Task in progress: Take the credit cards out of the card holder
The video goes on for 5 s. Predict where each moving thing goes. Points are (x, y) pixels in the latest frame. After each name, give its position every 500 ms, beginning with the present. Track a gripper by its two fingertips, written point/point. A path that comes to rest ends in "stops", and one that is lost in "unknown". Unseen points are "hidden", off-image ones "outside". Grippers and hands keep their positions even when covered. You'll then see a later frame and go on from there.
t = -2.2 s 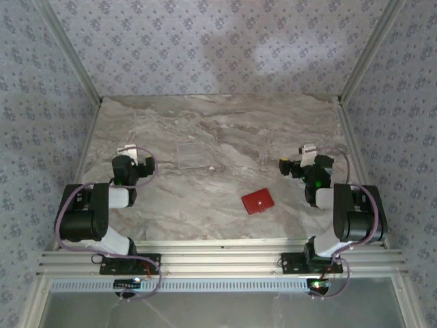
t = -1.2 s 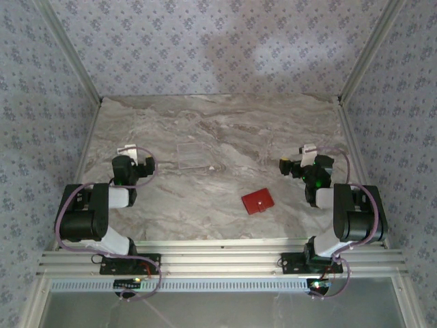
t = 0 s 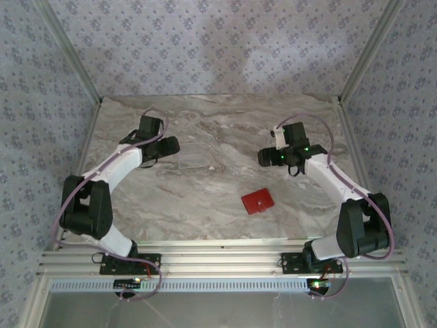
clear plastic tray: (191, 156) (191, 156) (192, 156) (196, 156) (214, 155) (217, 155) (220, 156) stops
red card holder: (257, 202) (257, 202) (257, 202) (257, 202) (257, 202) (257, 202) (257, 202) (257, 202) (257, 202) (257, 202) (247, 198)
robot's left gripper: (156, 152)/(174, 146) (169, 148)/(177, 145) (174, 150)/(179, 149) (182, 150)/(184, 150) (200, 149)/(201, 149) (207, 148)/(211, 148) (203, 149)/(210, 149) (195, 147)/(205, 146) (192, 150)/(203, 149) (191, 148)/(202, 147) (182, 148)/(194, 147)
robot's right gripper: (262, 157)/(280, 155) (258, 159)/(277, 156) (260, 159)/(280, 156) (261, 159)/(281, 156) (262, 159)/(283, 156) (264, 161)/(285, 158) (259, 165)/(277, 174) (262, 183)/(276, 204) (259, 188)/(269, 209) (258, 191)/(266, 209) (253, 191)/(265, 205)

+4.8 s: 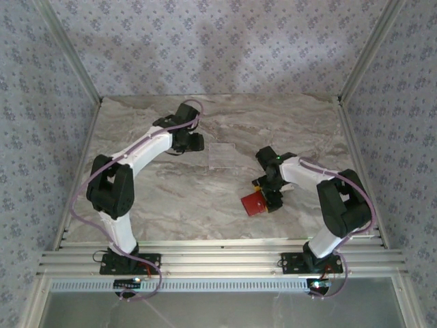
red card holder: (257, 202) (234, 193) (209, 199) (204, 201) stops
robot's left gripper: (187, 147)/(199, 146) (169, 155)/(180, 153) (152, 165)/(164, 161) (149, 165)/(162, 161) (164, 167)/(176, 163) (183, 178)/(189, 175) (196, 183)/(196, 183) (198, 188)/(198, 188) (197, 191)/(198, 191) stops
robot's right gripper: (258, 192)/(267, 208) (231, 183)/(246, 192) (201, 192)/(218, 194) (196, 194)/(216, 195) (198, 193)/(213, 188) (213, 201)/(217, 189) (216, 205)/(215, 193) (210, 201)/(209, 192) (209, 207)/(208, 197) (208, 202)/(208, 198) (208, 200)/(208, 198)

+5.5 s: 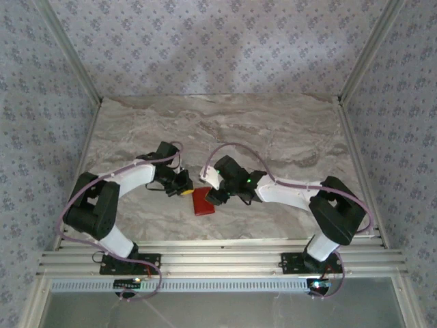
robot's left gripper: (192, 191)/(193, 191) (186, 181)/(189, 180) (181, 185)/(184, 184) (180, 188)/(184, 187) (181, 191)/(185, 189) (192, 199)/(201, 197) (194, 199)/(207, 196) (194, 198)/(207, 196) (194, 196)/(207, 193) (191, 198)/(200, 196) (183, 193)/(193, 191)
robot's right gripper: (208, 196)/(213, 185) (202, 188)/(215, 183) (204, 199)/(219, 194) (212, 197)/(223, 195) (221, 194)/(225, 194) (221, 196)/(221, 196) (214, 196)/(214, 196) (214, 190)/(214, 190) (215, 189)/(215, 189) (217, 188)/(217, 188) (213, 186)/(213, 186)

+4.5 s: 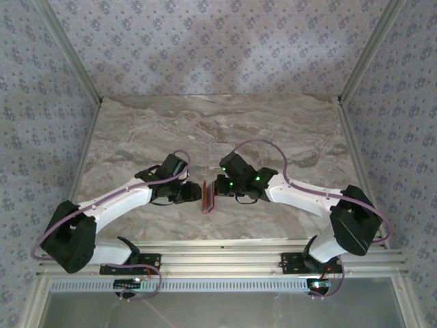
red card holder: (208, 197) (205, 197) (203, 197) (205, 198) (211, 198) (216, 198) stops
robot's left gripper: (191, 198)/(200, 196) (184, 193)/(193, 191) (184, 194)/(193, 192) (192, 199)/(198, 198) (199, 201)/(205, 200) (199, 202)/(204, 201) (197, 194)/(203, 193) (200, 196)/(205, 195) (200, 200)/(205, 199) stops
robot's right gripper: (217, 188)/(217, 188) (214, 186)/(214, 186) (207, 185)/(207, 185) (222, 188)/(222, 188) (238, 194)/(238, 194) (244, 194)/(244, 194) (242, 194)/(243, 194) (242, 197)/(251, 196) (239, 191)/(253, 189) (222, 187)/(226, 187) (226, 198)/(230, 199)

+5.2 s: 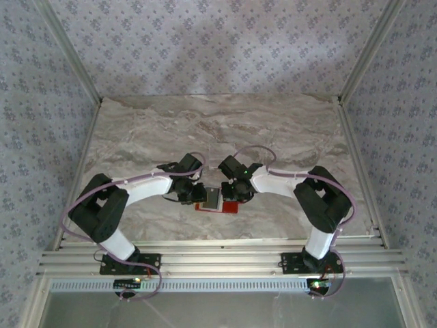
robot's left gripper: (201, 201)/(205, 201) (201, 201)/(205, 201) (204, 193)/(205, 192) (202, 196)/(203, 196) stops
robot's right gripper: (227, 198)/(230, 198) (226, 195)/(230, 195) (219, 186)/(223, 187) (216, 191)/(221, 192) (213, 194)/(218, 195) (215, 195)/(221, 196) (218, 195)/(225, 195) (218, 192)/(225, 193) (218, 192)/(225, 193) (212, 190)/(221, 191) (211, 193)/(219, 194)

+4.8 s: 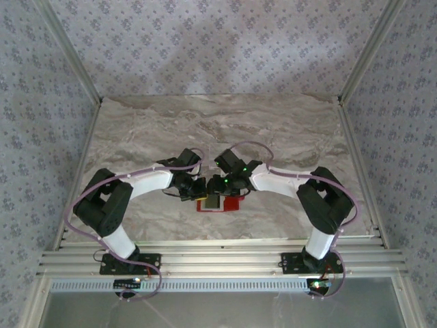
robot's right gripper: (210, 191)/(218, 192) (212, 194)/(220, 195) (216, 194)/(224, 195) (221, 196)/(228, 197) (218, 197)/(226, 198) (215, 197)/(223, 198) (216, 194)/(223, 196) (217, 195)/(223, 197) (217, 196)/(220, 197) (218, 197)/(219, 197) (221, 194)/(221, 194)

